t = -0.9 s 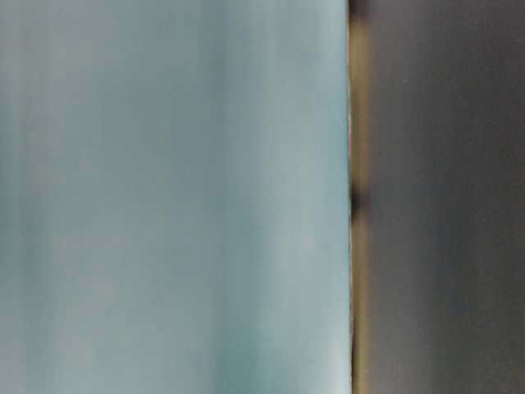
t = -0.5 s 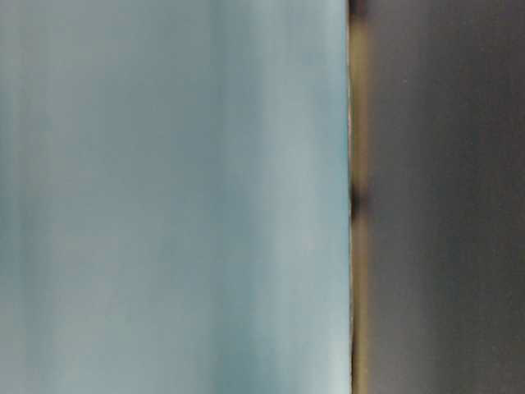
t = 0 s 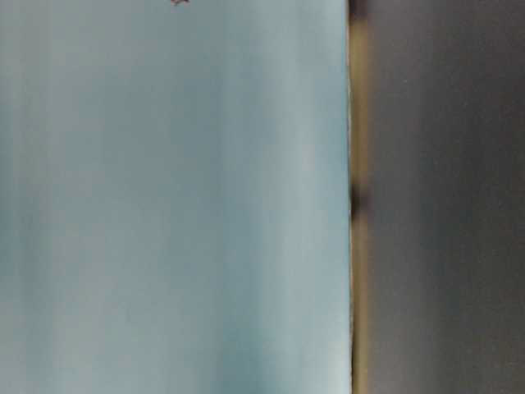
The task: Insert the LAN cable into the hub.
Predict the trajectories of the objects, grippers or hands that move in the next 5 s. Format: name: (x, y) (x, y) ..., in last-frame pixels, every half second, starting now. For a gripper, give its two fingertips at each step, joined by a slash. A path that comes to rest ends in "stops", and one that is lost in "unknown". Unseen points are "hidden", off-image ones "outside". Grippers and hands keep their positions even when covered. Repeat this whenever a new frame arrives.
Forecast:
grey network hub: hidden hidden hidden hidden hidden hidden (488, 309) (454, 324) (445, 324) stops
left gripper: outside (254, 386)/(247, 351) (345, 352)/(340, 321) (436, 319)/(433, 291) (523, 285)/(523, 261) (523, 263)/(523, 251) (510, 271)/(467, 269) (474, 287)/(434, 284) (466, 289)/(427, 284) (465, 289)/(427, 283) (469, 290)/(429, 285)
right gripper: (190, 0)/(180, 2) (233, 0)/(223, 16) (266, 8)/(256, 27) (299, 15)/(289, 38) (331, 23)/(322, 48) (338, 20)/(327, 46) (451, 12)/(420, 40) (513, 29)/(508, 70) (523, 50)/(523, 88) (523, 60)/(523, 86) (523, 66)/(523, 74)

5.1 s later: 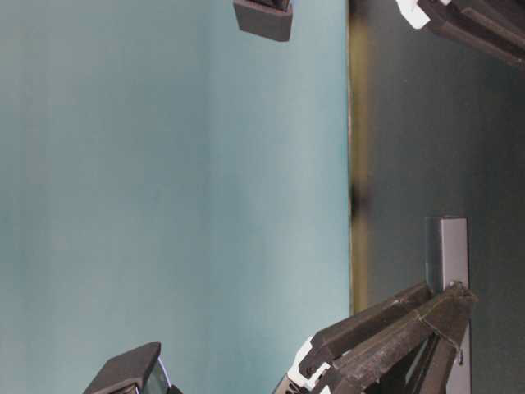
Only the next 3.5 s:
grey network hub: (450, 325) (431, 320) (422, 315) (415, 309) (408, 304) (407, 289) (406, 275) (405, 266)
blue LAN cable: hidden (485, 69) (468, 82) (446, 98) (425, 113) (446, 109) (467, 105) (480, 103)
left gripper: (470, 291)/(430, 285) (451, 287)/(413, 282) (441, 282)/(405, 277) (434, 277)/(397, 271) (427, 272)/(391, 266) (433, 258)/(396, 253) (439, 245)/(402, 241) (442, 236)/(405, 233)
right gripper: (523, 67)/(523, 72) (511, 47)/(485, 55) (486, 76)/(456, 82) (457, 118)/(429, 122) (428, 159)/(402, 161) (445, 155)/(418, 157) (462, 150)/(434, 153) (472, 148)/(443, 151)

